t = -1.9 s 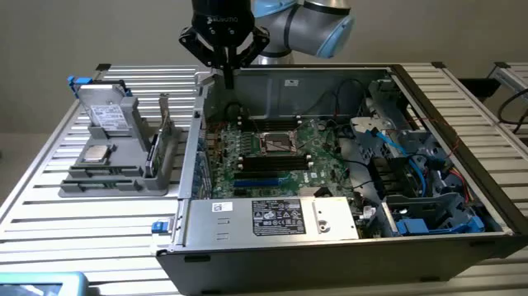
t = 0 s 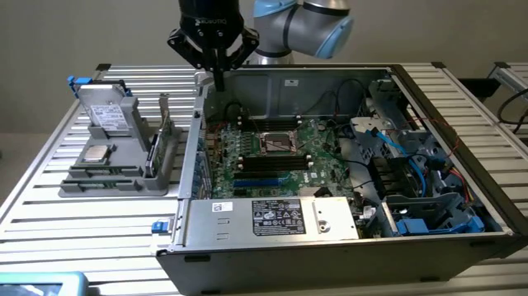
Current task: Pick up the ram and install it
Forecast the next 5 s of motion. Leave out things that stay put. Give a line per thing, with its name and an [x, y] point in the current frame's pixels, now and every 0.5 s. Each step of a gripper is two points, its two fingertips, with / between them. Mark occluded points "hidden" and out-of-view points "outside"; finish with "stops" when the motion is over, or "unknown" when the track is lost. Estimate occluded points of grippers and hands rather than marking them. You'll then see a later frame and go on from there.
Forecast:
gripper: [221, 89]/[220, 89] [209, 91]/[209, 91] [195, 93]/[194, 93] [180, 96]/[180, 96] [166, 99]/[166, 99] [152, 104]/[152, 104] [140, 109]/[140, 109] [126, 114]/[126, 114] [112, 118]/[111, 118] [98, 120]/[97, 120] [87, 121]/[87, 121]

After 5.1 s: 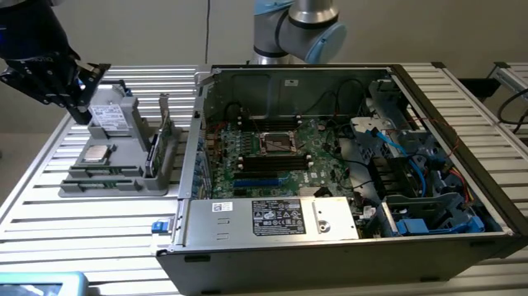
gripper: [85, 121]/[85, 121] [76, 123]/[75, 123] [70, 124]/[69, 124] [69, 126]/[68, 126] [72, 128]/[72, 128] [75, 132]/[75, 132] stops

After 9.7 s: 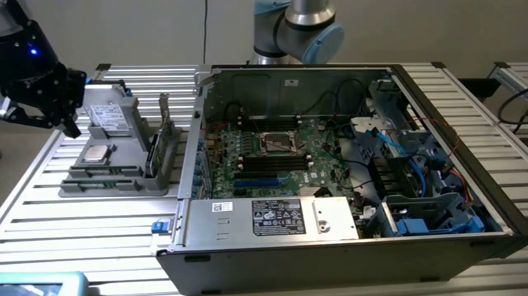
gripper: [74, 135]/[73, 136] [74, 135]/[73, 136] [74, 135]/[73, 136] [74, 135]/[74, 136] [74, 135]/[74, 136] [74, 135]/[74, 136] [75, 134]/[73, 137] [77, 133]/[72, 142] [79, 136]/[75, 144] [81, 139]/[77, 148] [84, 142]/[80, 151]

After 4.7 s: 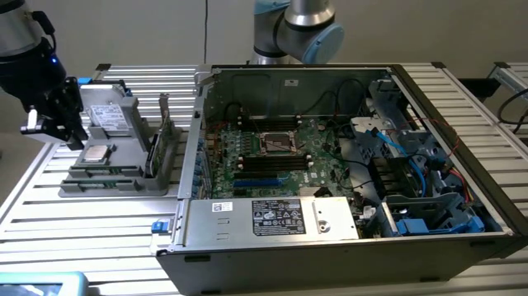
gripper: [82, 140]/[78, 149] [85, 144]/[81, 153] [88, 147]/[83, 156] [91, 150]/[86, 159] [94, 152]/[88, 164] [99, 155]/[92, 168] [100, 160]/[93, 172] [102, 163]/[95, 176] [104, 166]/[97, 179] [105, 169]/[99, 182] [107, 172]/[101, 184]

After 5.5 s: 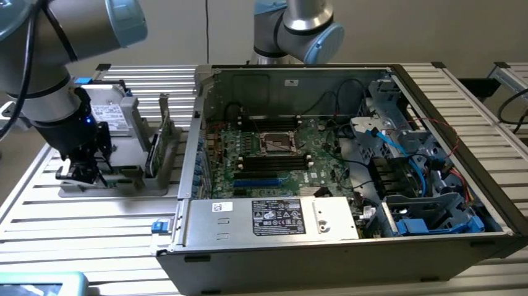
green RAM stick: [101, 185] [101, 185] [101, 185] [101, 185] [100, 184] [97, 180] [95, 176] [91, 171] [87, 164] [82, 157] [78, 151]
gripper: [108, 174]/[102, 186] [109, 176]/[103, 188] [110, 176]/[104, 189] [110, 177]/[104, 189] [110, 177]/[104, 189] [108, 181]/[106, 185] [103, 175]/[102, 177] [98, 168]/[97, 170] [94, 161]/[93, 163] [90, 155]/[89, 157] [87, 149]/[86, 151]

